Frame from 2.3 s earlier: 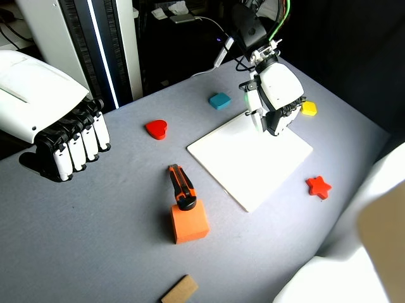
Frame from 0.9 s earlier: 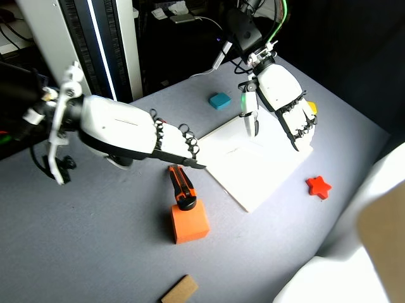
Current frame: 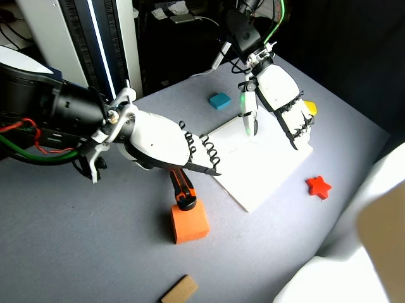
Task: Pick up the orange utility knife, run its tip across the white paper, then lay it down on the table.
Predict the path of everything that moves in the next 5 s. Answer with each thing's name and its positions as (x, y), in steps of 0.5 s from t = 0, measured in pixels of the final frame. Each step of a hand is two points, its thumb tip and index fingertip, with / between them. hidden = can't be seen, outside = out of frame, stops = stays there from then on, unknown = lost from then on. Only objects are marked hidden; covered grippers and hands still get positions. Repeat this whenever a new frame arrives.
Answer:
orange cube: (190, 222) (190, 222) (190, 221) (190, 221) (190, 221) (181, 220) (172, 219) stops
left robot hand: (158, 167)/(221, 159) (168, 179)/(226, 172) (173, 182)/(221, 176) (178, 186)/(215, 180) (184, 189)/(210, 184) (188, 188)/(209, 178) (193, 187)/(208, 173) (224, 198)/(240, 175) (265, 191)/(282, 177) (272, 181)/(286, 168) (280, 171)/(289, 159)
right robot hand: (252, 135)/(299, 149) (251, 134)/(297, 148) (251, 134)/(297, 148) (252, 134)/(298, 148) (252, 133)/(298, 147) (253, 133)/(299, 147) (254, 133)/(300, 146) (276, 137)/(322, 146) (301, 136)/(346, 141) stops

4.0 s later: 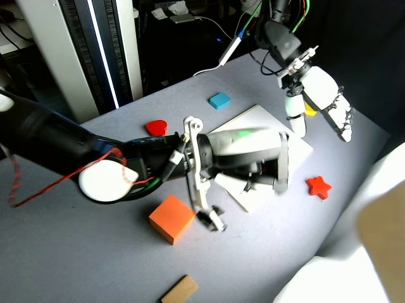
orange and black utility knife: hidden hidden hidden (263, 155) (256, 157) (249, 163) (249, 165) hidden hidden hidden hidden
left robot hand: (265, 191)/(282, 177) (272, 181)/(286, 168) (280, 171)/(289, 159) (287, 162)/(293, 150) (279, 163)/(285, 152) (273, 168)/(278, 157) (267, 170)/(276, 157) (254, 169)/(274, 152) (208, 181)/(225, 162) (184, 183)/(200, 170) (179, 177)/(195, 165)
right robot hand: (301, 136)/(346, 141) (302, 135)/(347, 140) (303, 134)/(347, 139) (304, 133)/(348, 138) (304, 134)/(348, 138) (303, 133)/(348, 138) (298, 135)/(343, 142) (285, 139)/(331, 150) (266, 137)/(311, 155) (254, 140)/(299, 160) (245, 140)/(290, 161)

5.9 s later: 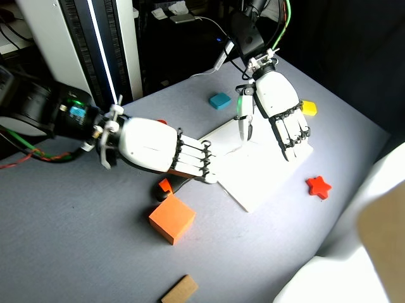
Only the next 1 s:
left robot hand: (163, 165)/(213, 153) (142, 160)/(171, 149) (119, 153)/(147, 153)
right robot hand: (246, 140)/(290, 160) (240, 139)/(258, 146) (230, 136)/(245, 140)

